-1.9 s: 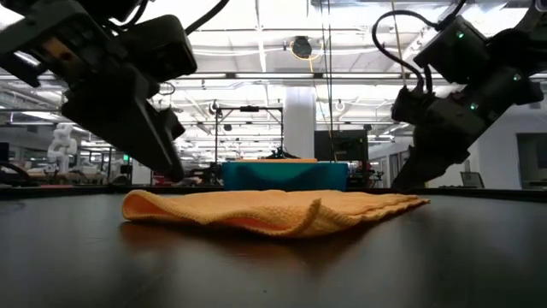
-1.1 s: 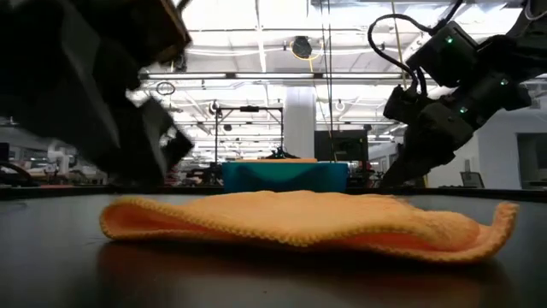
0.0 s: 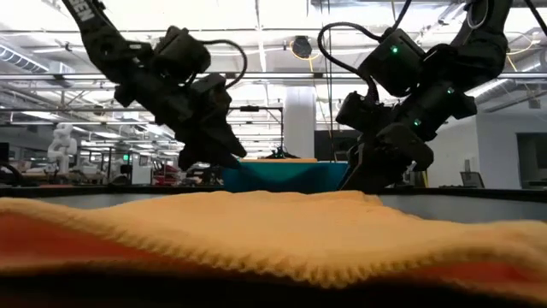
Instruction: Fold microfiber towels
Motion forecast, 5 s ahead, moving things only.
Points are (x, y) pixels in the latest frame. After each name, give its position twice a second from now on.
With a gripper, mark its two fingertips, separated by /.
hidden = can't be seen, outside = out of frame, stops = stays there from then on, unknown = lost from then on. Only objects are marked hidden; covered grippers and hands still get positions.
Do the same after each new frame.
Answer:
orange microfiber towel: (278, 234) (278, 234) (278, 234) (278, 234) (278, 234) (279, 238) (282, 229) (285, 222) (285, 223) (285, 223) (292, 208)
left gripper: (245, 155)/(239, 169) (261, 188)/(241, 195) (271, 179)/(241, 196) (272, 183)/(249, 196) (272, 192)/(263, 194) (279, 185)/(275, 182) (288, 149)/(286, 145) (287, 143)/(286, 139) (281, 153)/(281, 149) (282, 151)/(282, 147) (280, 145)/(280, 141)
right gripper: (337, 195)/(346, 197) (329, 196)/(338, 198) (329, 196)/(338, 198) (325, 196)/(334, 198) (325, 195)/(334, 196) (345, 156)/(351, 166) (371, 150)/(370, 174) (362, 157)/(368, 175) (350, 158)/(373, 175) (356, 162)/(369, 171) (344, 151)/(351, 154)

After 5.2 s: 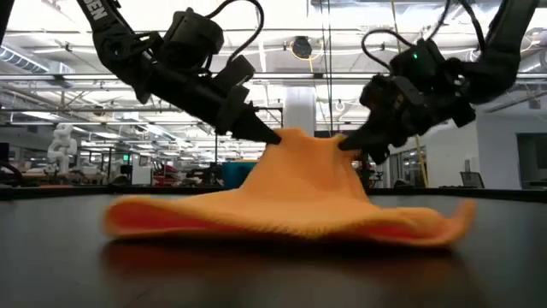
orange microfiber towel: (295, 202) (289, 175) (287, 167) (288, 171) (293, 172) (300, 164) (323, 178) (342, 214) (341, 214) (331, 211) (303, 207)
left gripper: (279, 142)/(279, 139) (258, 127)/(258, 123) (237, 118)/(238, 112) (212, 134)/(215, 127) (200, 132)/(204, 124) (195, 106)/(199, 98) (182, 105)/(188, 95) (202, 119)/(209, 112) (199, 142)/(206, 134) (202, 208)/(211, 195) (205, 180)/(213, 171)
right gripper: (338, 147)/(344, 147) (337, 116)/(344, 119) (343, 114)/(350, 119) (347, 127)/(355, 132) (356, 122)/(364, 129) (369, 96)/(378, 103) (392, 91)/(407, 107) (384, 95)/(412, 135) (366, 106)/(392, 137) (352, 139)/(379, 146) (334, 155)/(354, 161)

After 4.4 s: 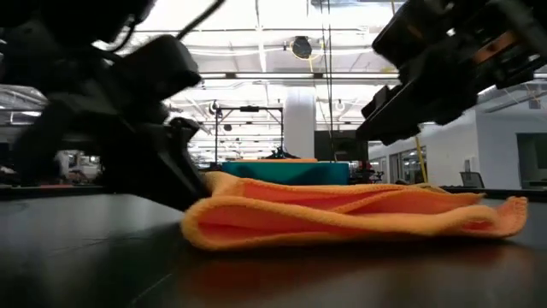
orange microfiber towel: (337, 212) (309, 208) (281, 204) (253, 200) (253, 200) (253, 200) (255, 200) (259, 199) (261, 199) (266, 199) (267, 195)
left gripper: (202, 213)/(211, 200) (204, 186)/(213, 176) (207, 158)/(214, 151) (209, 131)/(215, 127) (184, 174)/(198, 166) (181, 187)/(195, 177) (183, 194)/(198, 186) (190, 198)/(204, 191) (201, 196)/(212, 186) (216, 190)/(222, 183) (224, 180)/(229, 174)
right gripper: (356, 135)/(384, 143) (337, 152)/(359, 158) (319, 169)/(334, 174) (301, 186)/(309, 189) (301, 186)/(310, 190) (302, 187)/(311, 190) (305, 188)/(313, 191) (309, 188)/(317, 192) (311, 144)/(317, 147) (338, 147)/(346, 152) (332, 169)/(328, 169)

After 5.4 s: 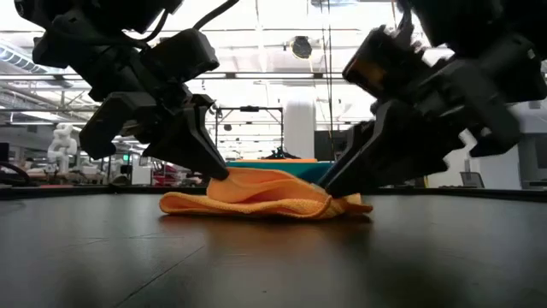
orange microfiber towel: (267, 196) (268, 197) (272, 198) (274, 198) (299, 159) (288, 158) (286, 179) (282, 184) stops
left gripper: (223, 180)/(228, 174) (221, 181)/(226, 175) (221, 181)/(227, 175) (225, 182)/(230, 176) (231, 110)/(235, 104) (191, 117)/(197, 110) (198, 150)/(203, 144) (209, 151)/(214, 145) (219, 140)/(224, 134) (220, 141)/(226, 135) (225, 136)/(230, 130)
right gripper: (328, 196)/(315, 187) (341, 208)/(332, 192) (340, 204)/(333, 190) (336, 209)/(337, 197) (346, 106)/(353, 108) (329, 96)/(337, 99) (322, 139)/(334, 144) (297, 136)/(303, 151) (275, 123)/(281, 144) (276, 146)/(297, 156) (285, 167)/(302, 167)

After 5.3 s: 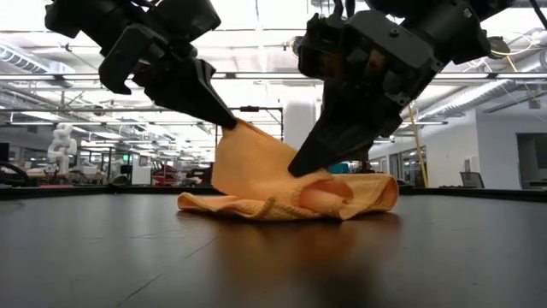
orange microfiber towel: (279, 181) (301, 159) (303, 163) (306, 168) (306, 171) (297, 171) (289, 172) (282, 183) (275, 196) (282, 196) (282, 196)
left gripper: (232, 128)/(237, 122) (256, 101)/(260, 96) (261, 106)/(265, 101) (267, 111)/(271, 107) (265, 118)/(269, 113) (233, 129)/(239, 124) (204, 142)/(210, 137) (183, 154)/(192, 150) (174, 151)/(187, 148) (233, 142)/(241, 138) (266, 161)/(272, 157)
right gripper: (291, 173)/(299, 172) (332, 105)/(339, 107) (333, 107)/(340, 109) (334, 108)/(341, 111) (331, 110)/(337, 113) (310, 112)/(317, 116) (292, 118)/(298, 123) (290, 116)/(291, 130) (300, 124)/(295, 144) (320, 183)/(327, 187) (308, 171)/(316, 175)

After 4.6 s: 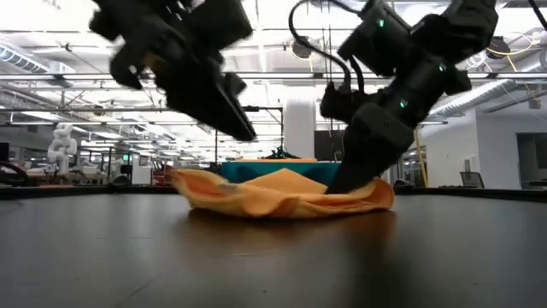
orange microfiber towel: (284, 196) (281, 196) (284, 196) (286, 197) (288, 197) (289, 197) (290, 189) (295, 175) (297, 166) (288, 163) (270, 112)
left gripper: (248, 141)/(255, 136) (270, 166)/(276, 162) (263, 135)/(269, 131) (256, 105)/(262, 101) (256, 112)/(262, 108) (265, 177)/(271, 173) (263, 155)/(270, 150) (255, 144)/(249, 142) (247, 178)/(234, 167) (240, 168)/(232, 156) (236, 98)/(231, 92)
right gripper: (325, 194)/(334, 195) (303, 165)/(311, 169) (312, 162)/(319, 166) (321, 158)/(328, 163) (321, 161)/(328, 166) (310, 175)/(317, 179) (304, 165)/(311, 168) (305, 134)/(312, 137) (306, 117)/(312, 120) (302, 118)/(309, 122) (300, 78)/(307, 81)

